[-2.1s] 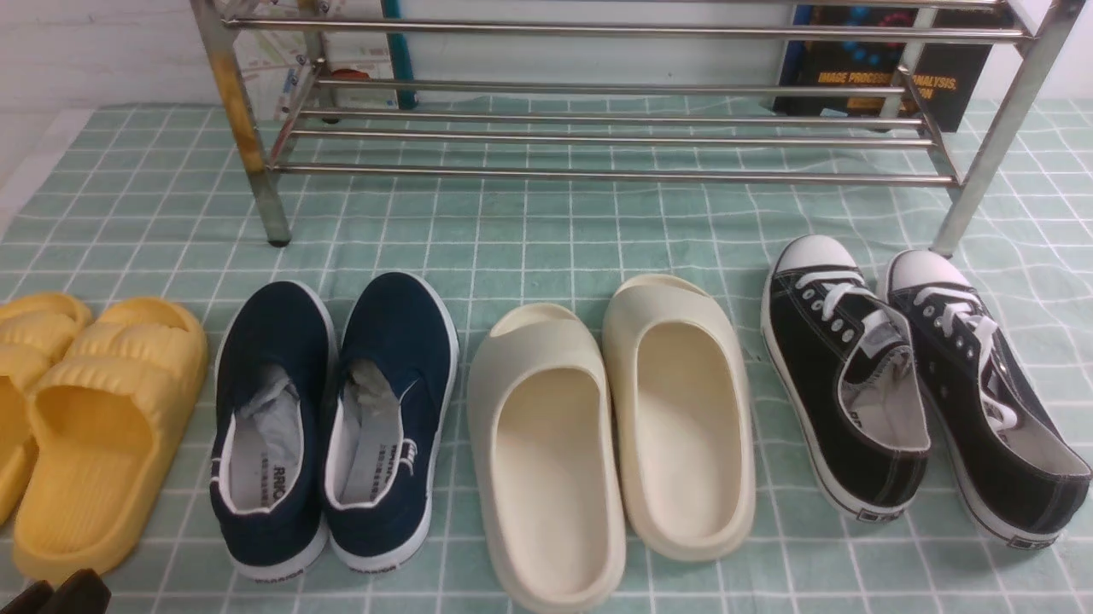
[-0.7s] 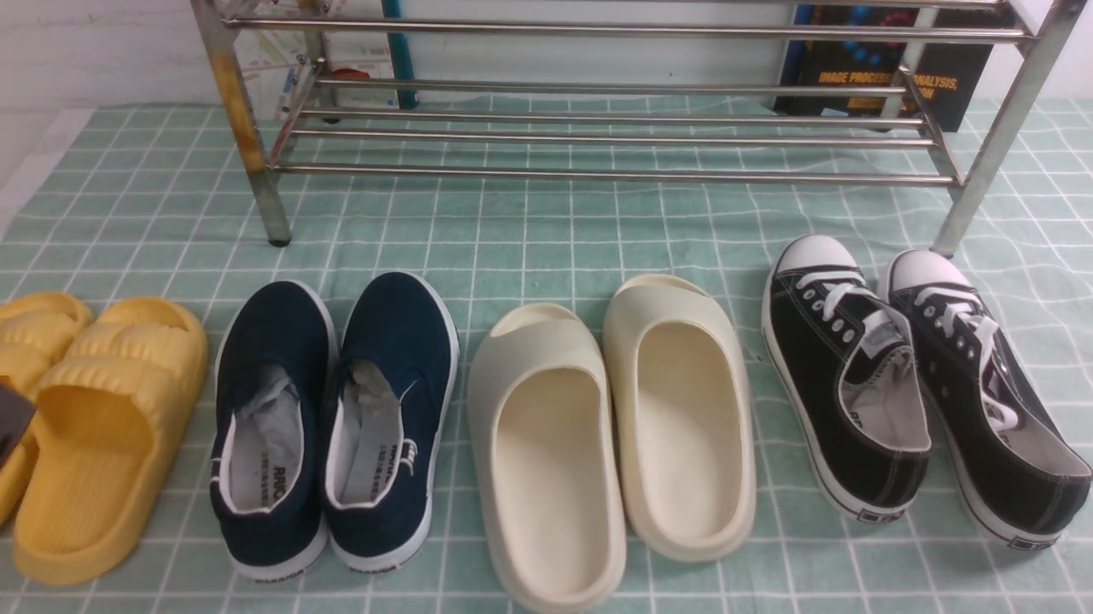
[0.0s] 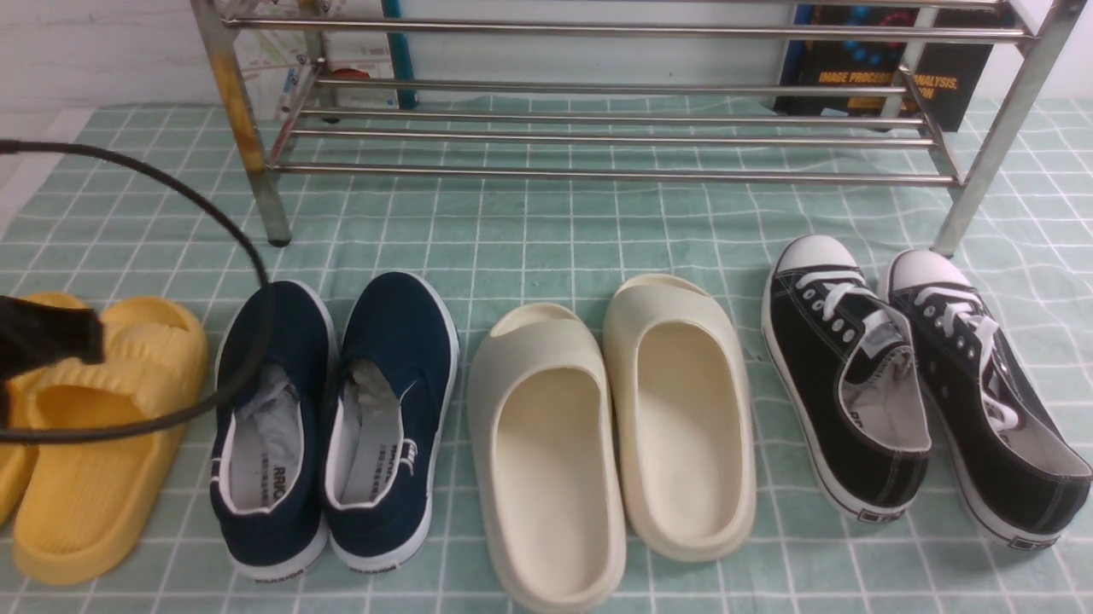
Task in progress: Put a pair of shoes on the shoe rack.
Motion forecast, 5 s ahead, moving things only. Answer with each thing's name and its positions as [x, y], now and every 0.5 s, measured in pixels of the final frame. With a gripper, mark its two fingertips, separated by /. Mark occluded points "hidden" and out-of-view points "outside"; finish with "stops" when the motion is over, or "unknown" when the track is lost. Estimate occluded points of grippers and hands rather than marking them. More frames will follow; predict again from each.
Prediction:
navy slip-on shoe: [273, 430] [273, 430] [268, 415] [273, 351] [307, 249] [342, 147] [353, 113] [348, 126] [344, 139] stops
robot's left gripper: outside [210, 437]/[262, 426] [237, 488]/[265, 483] [226, 295]/[230, 295] [316, 215]/[319, 214] [334, 148]/[336, 147] [328, 139]/[338, 137] [302, 96]/[340, 93] [268, 100]/[284, 100] [356, 178]/[357, 178] [367, 219]/[367, 219]

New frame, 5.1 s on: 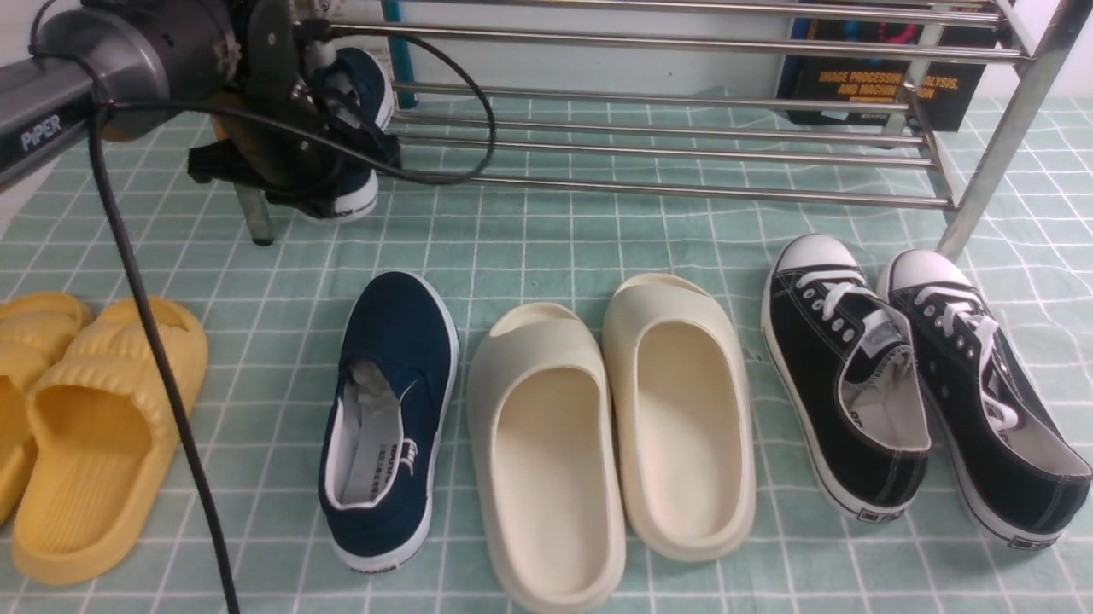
navy slip-on shoe: [388, 421] [388, 421] [388, 421] [388, 421] [388, 421] [388, 421] [388, 421] [387, 417] [395, 367] [417, 258] [439, 148]
robot's left gripper: [351, 205]/[352, 205] [327, 185]/[331, 184] [270, 133]/[311, 130] [319, 263]/[365, 263] [304, 479]/[346, 475] [340, 492]/[379, 488] [315, 430]/[366, 427] [340, 481]/[388, 479] [358, 318]/[361, 318] [387, 212]/[390, 212] [419, 153]/[421, 152]

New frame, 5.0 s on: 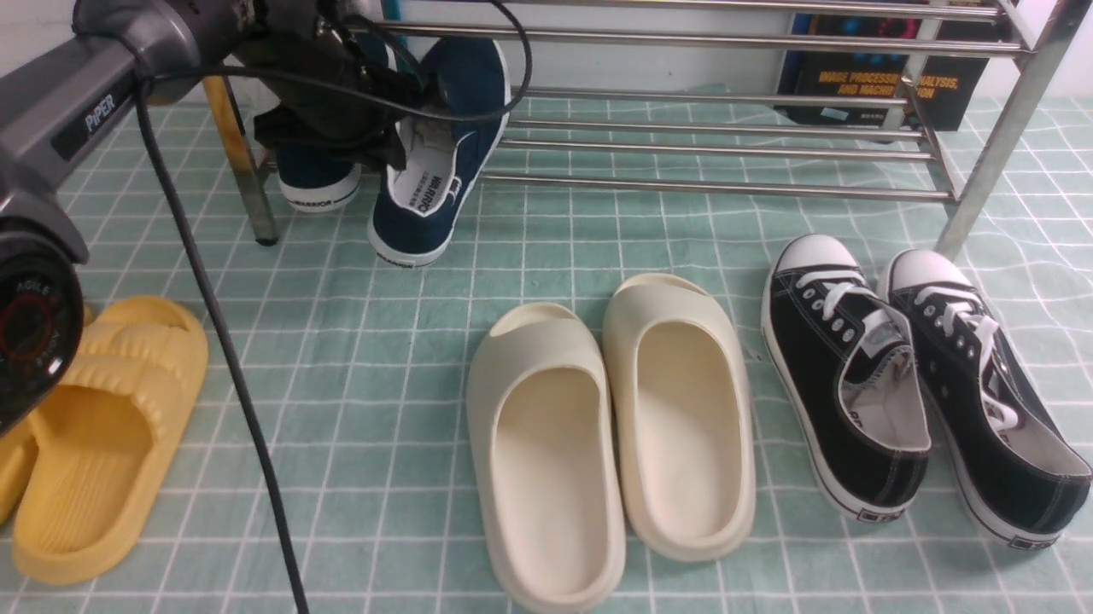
navy slip-on shoe: [439, 148] [420, 125] [403, 114] [404, 114] [406, 115] [414, 117] [418, 118] [418, 119] [418, 119] [418, 119] [426, 109]
robot's left gripper: [419, 153]/[421, 152] [418, 107]/[421, 106] [397, 106]/[424, 98] [390, 125]/[426, 115] [422, 120]/[425, 119] [414, 113]/[417, 112] [391, 126]/[404, 119] [332, 49]/[373, 36] [394, 56]/[394, 56] [404, 196]/[404, 196] [429, 194]/[430, 194]

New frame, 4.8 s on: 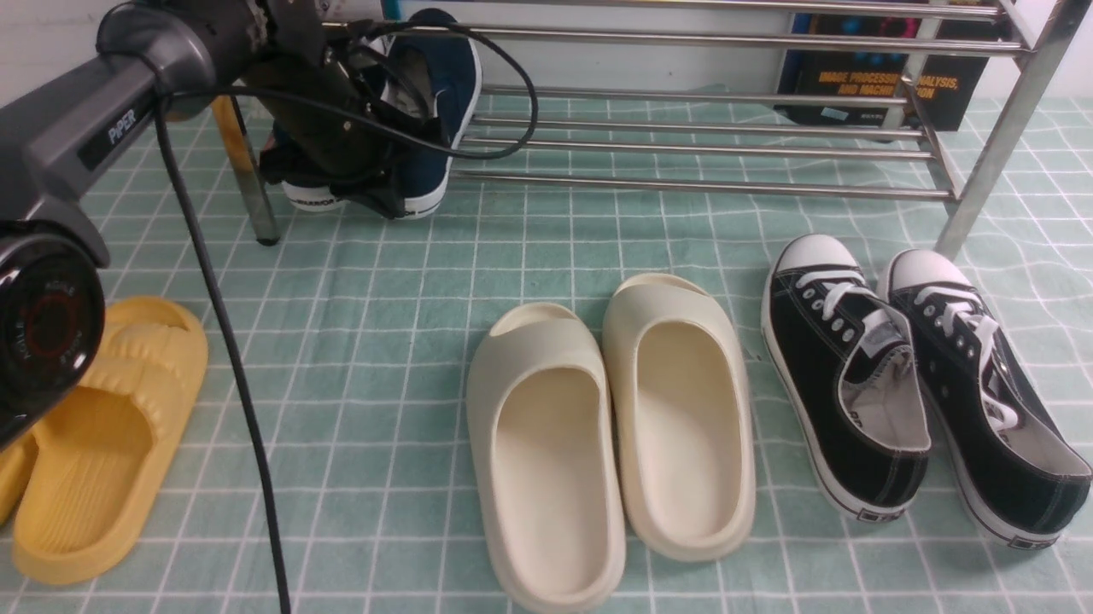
robot's left gripper: [419, 205]/[420, 205] [428, 170]/[430, 169] [327, 60]/[378, 50] outside outside outside [51, 490]/[51, 490] [45, 592]/[45, 592] outside stops

